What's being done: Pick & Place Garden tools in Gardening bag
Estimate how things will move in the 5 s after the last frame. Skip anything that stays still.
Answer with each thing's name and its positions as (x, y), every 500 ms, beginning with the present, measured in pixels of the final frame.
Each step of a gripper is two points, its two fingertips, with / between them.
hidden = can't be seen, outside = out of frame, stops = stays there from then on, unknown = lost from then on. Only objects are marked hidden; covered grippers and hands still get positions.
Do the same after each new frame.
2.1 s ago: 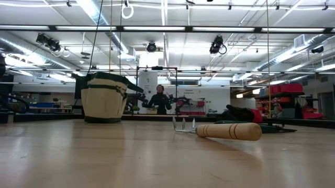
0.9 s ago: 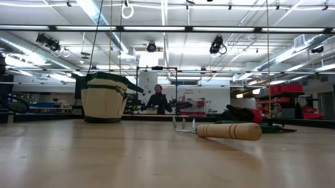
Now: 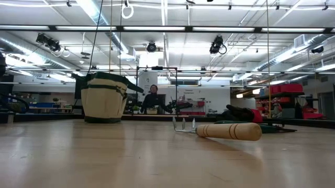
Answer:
wooden-handled hand rake: (190, 1) (190, 1) (190, 1) (190, 1) (191, 1) (191, 1) (189, 1) (182, 1) (174, 1) (172, 1) (169, 1)

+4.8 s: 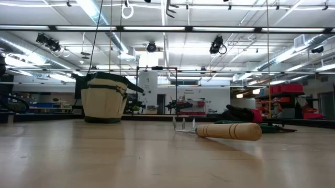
wooden-handled hand rake: (171, 1) (165, 2) (147, 4) (125, 5) (106, 1) (104, 2) (109, 1) (112, 5) (115, 24) (114, 41) (112, 52)
robot's left gripper: outside outside (165, 0)/outside outside outside outside outside outside (125, 16)/(126, 12) (124, 38)/(125, 35) (122, 45)/(124, 43)

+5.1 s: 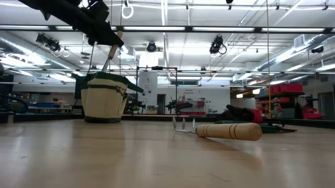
wooden-handled hand rake: (111, 54) (113, 60) (115, 65) (116, 71) hidden hidden hidden hidden hidden hidden hidden
robot's left gripper: (122, 45)/(123, 44) (124, 54)/(125, 52) (127, 63)/(129, 62) (127, 63)/(129, 62) (125, 66)/(128, 64) (129, 59)/(133, 55) (133, 53)/(135, 49) (141, 32)/(140, 25) (142, 24)/(140, 17) (141, 7)/outside (139, 2)/outside
robot's right gripper: outside outside outside outside outside outside outside outside outside outside (207, 6)/(207, 6)

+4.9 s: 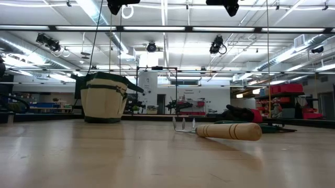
robot's right gripper: (207, 2)/(207, 2) (211, 18)/(211, 18) (216, 36)/(215, 38) (222, 54)/(218, 59) (225, 65)/(219, 71) (245, 94)/(236, 97) (246, 104)/(236, 106) (242, 108)/(231, 109) (240, 122)/(231, 122) (237, 122)/(230, 122) (240, 132)/(233, 130)

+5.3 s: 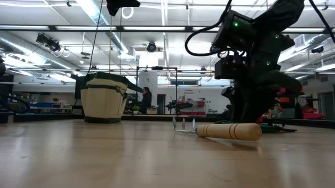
green pruning shears: (253, 127) (253, 127) (250, 122) (239, 97) (227, 70) (216, 44) (210, 17) (209, 3) stops
robot's left gripper: (139, 5)/outside (139, 5)/outside (139, 5)/outside (140, 5)/outside (140, 4)/outside (142, 0)/outside (142, 1)/outside (142, 0)/outside outside outside outside
robot's right gripper: (240, 134)/(233, 132) (238, 134)/(235, 133) (238, 131)/(236, 130) (223, 98)/(222, 98) (216, 76)/(216, 77) (201, 36)/(201, 38) (199, 17)/(200, 19) outside outside outside outside

